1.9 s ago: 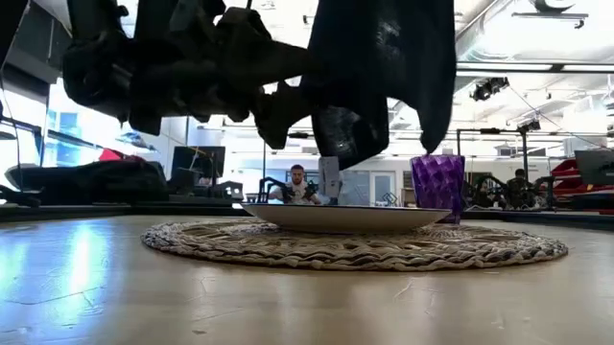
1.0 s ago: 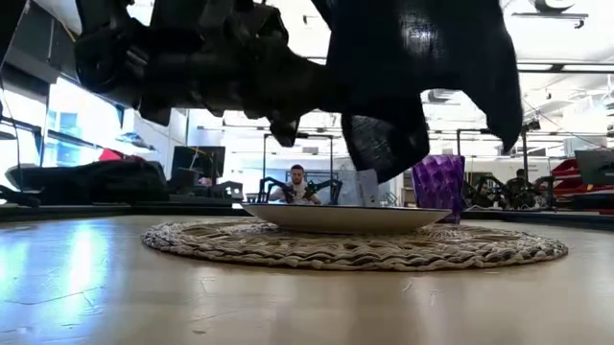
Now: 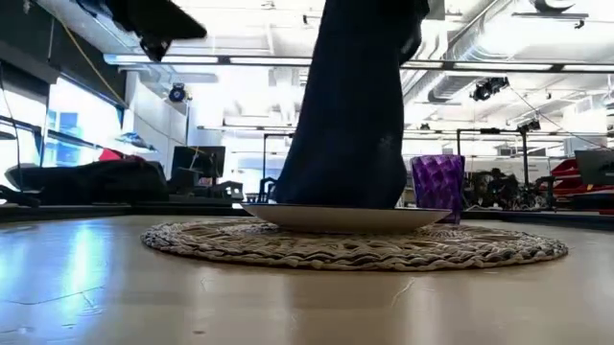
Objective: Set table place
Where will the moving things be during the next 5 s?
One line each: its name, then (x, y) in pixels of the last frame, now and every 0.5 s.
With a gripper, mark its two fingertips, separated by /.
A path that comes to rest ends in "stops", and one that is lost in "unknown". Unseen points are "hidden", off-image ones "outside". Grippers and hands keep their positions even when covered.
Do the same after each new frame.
dark navy cloth napkin: (345, 113) (357, 107) (389, 99) (375, 99) (377, 101) (378, 102) (378, 103) (369, 107) (353, 108) (373, 106) (374, 106)
left gripper: (207, 32)/(201, 36) (261, 87)/(259, 72) (307, 123)/(309, 110) (297, 132)/(303, 123) (296, 146)/(301, 134) (296, 144)/(307, 122) (304, 142)/(311, 116) (280, 98)/(284, 91) (264, 123)/(269, 117) (296, 153)/(303, 136) (309, 169)/(309, 153)

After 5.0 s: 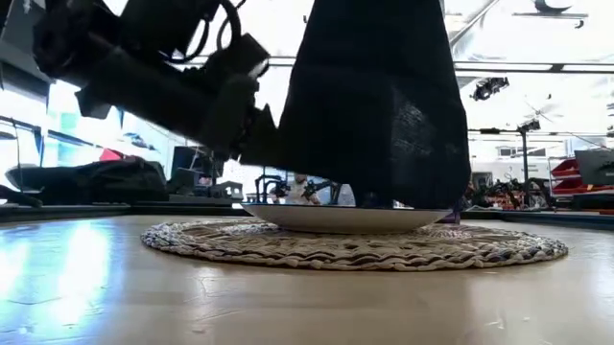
dark navy cloth napkin: (374, 106) (372, 106) (370, 109) (347, 108) (283, 109) (266, 126) (249, 144) (252, 139) (261, 150) (257, 148) (232, 206)
left gripper: (309, 169)/(309, 153) (307, 161)/(311, 140) (322, 141)/(317, 134) (292, 111)/(291, 106) (228, 89)/(230, 85) (202, 81)/(205, 78) (177, 74)/(180, 71) (180, 71)/(184, 68) (186, 81)/(190, 79) (199, 73)/(203, 70) (199, 88)/(203, 84)
right gripper: outside outside outside outside outside outside (337, 65)/(341, 68) (349, 77)/(353, 80) (357, 83)/(361, 86) (358, 86)/(363, 90) (351, 94)/(356, 98)

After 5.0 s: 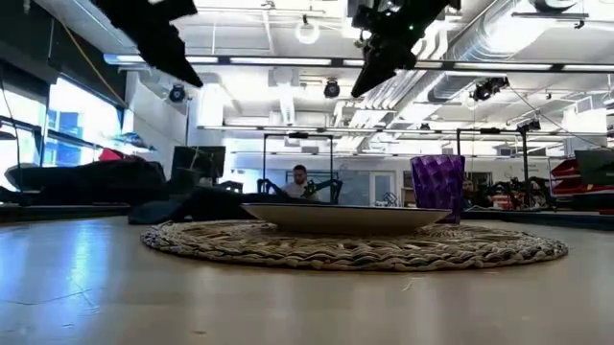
dark navy cloth napkin: (232, 206) (232, 206) (232, 206) (232, 206) (232, 206) (232, 206) (229, 203) (219, 195) (224, 197) (238, 205) (248, 205)
left gripper: (199, 88)/(203, 84) (201, 154)/(206, 150) (182, 200)/(193, 194) (178, 207)/(190, 201) (181, 212)/(191, 206) (184, 213)/(190, 209) (184, 200)/(188, 197) (177, 167)/(180, 164) (180, 140)/(184, 136) (191, 117)/(195, 113) (188, 131)/(195, 126)
right gripper: (351, 94)/(356, 98) (329, 167)/(333, 171) (327, 207)/(335, 210) (329, 212)/(337, 214) (324, 196)/(330, 199) (323, 184)/(328, 187) (334, 182)/(339, 186) (352, 192)/(358, 198) (359, 202)/(367, 208) (357, 212)/(369, 216) (347, 204)/(359, 208)

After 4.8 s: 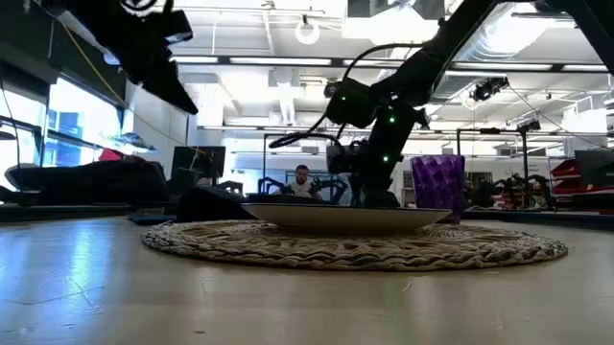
dark navy cloth napkin: (244, 208) (254, 201) (261, 192) (252, 181) (254, 178) (254, 176) (249, 175) (233, 173) (221, 161) (222, 155) (230, 154)
left gripper: (193, 115)/(199, 111) (181, 154)/(188, 149) (166, 190)/(179, 181) (147, 202)/(172, 187) (146, 198)/(175, 181) (146, 213)/(172, 196) (145, 214)/(166, 200) (143, 184)/(154, 178) (140, 144)/(147, 140) (152, 123)/(158, 120) (171, 120)/(177, 117)
right gripper: (355, 216)/(368, 219) (336, 187)/(345, 191) (318, 160)/(324, 162) (311, 142)/(317, 144) (320, 155)/(326, 157) (321, 153)/(327, 155) (322, 153)/(327, 155) (327, 153)/(333, 155) (331, 160)/(337, 162) (331, 169)/(337, 171) (327, 164)/(333, 166)

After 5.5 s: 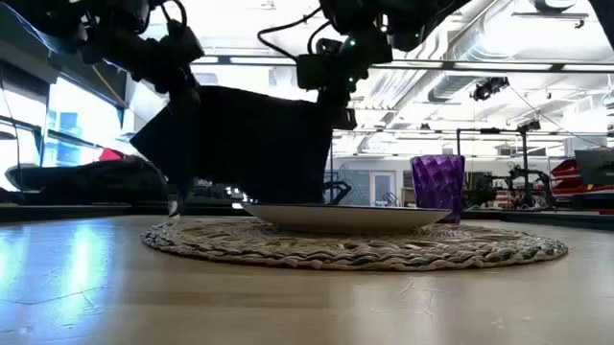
dark navy cloth napkin: (238, 146) (244, 156) (234, 172) (208, 192) (185, 204) (171, 213) (173, 214) (201, 215) (226, 216) (222, 216) (217, 216)
left gripper: (188, 118)/(194, 115) (198, 126)/(203, 123) (193, 145)/(205, 139) (185, 160)/(198, 153) (180, 162)/(190, 158) (159, 185)/(171, 182) (143, 210)/(161, 206) (155, 206)/(173, 201) (154, 215)/(170, 210) (170, 200)/(183, 196) (179, 207)/(190, 203)
right gripper: (323, 142)/(329, 144) (331, 152)/(336, 154) (338, 158)/(344, 160) (337, 174)/(343, 177) (328, 194)/(337, 196) (327, 203)/(335, 205) (332, 206)/(341, 208) (346, 210)/(354, 212) (354, 213)/(362, 214) (333, 189)/(340, 192) (324, 196)/(332, 199)

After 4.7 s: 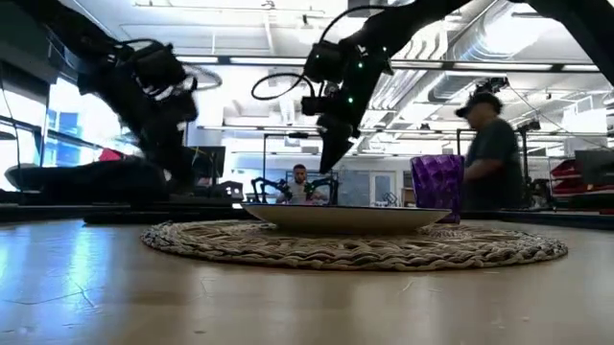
dark navy cloth napkin: (217, 216) (217, 216) (194, 216) stops
round woven placemat: (354, 243) (354, 243) (354, 243) (355, 242) (356, 240) (359, 238) (365, 240) (386, 258) (436, 277) (418, 277) (427, 282)
white plate with dark rim: (346, 218) (346, 218) (346, 218) (347, 217) (348, 217) (351, 216) (356, 217) (380, 220) (438, 223) (418, 223) (425, 224)
left gripper: (182, 188)/(194, 183) (177, 219)/(188, 216) (163, 201)/(177, 196) (152, 211)/(170, 206) (146, 216)/(166, 211) (151, 211)/(170, 206) (160, 204)/(177, 198) (162, 202)/(177, 196) (155, 204)/(170, 198) stops
right gripper: (319, 172)/(325, 174) (327, 212)/(336, 215) (313, 204)/(320, 207) (321, 215)/(331, 217) (328, 216)/(336, 219) (330, 210)/(338, 213) (327, 208)/(334, 211) (339, 215)/(350, 217) (383, 220)/(396, 222) (311, 210)/(323, 213) (289, 225)/(303, 227)

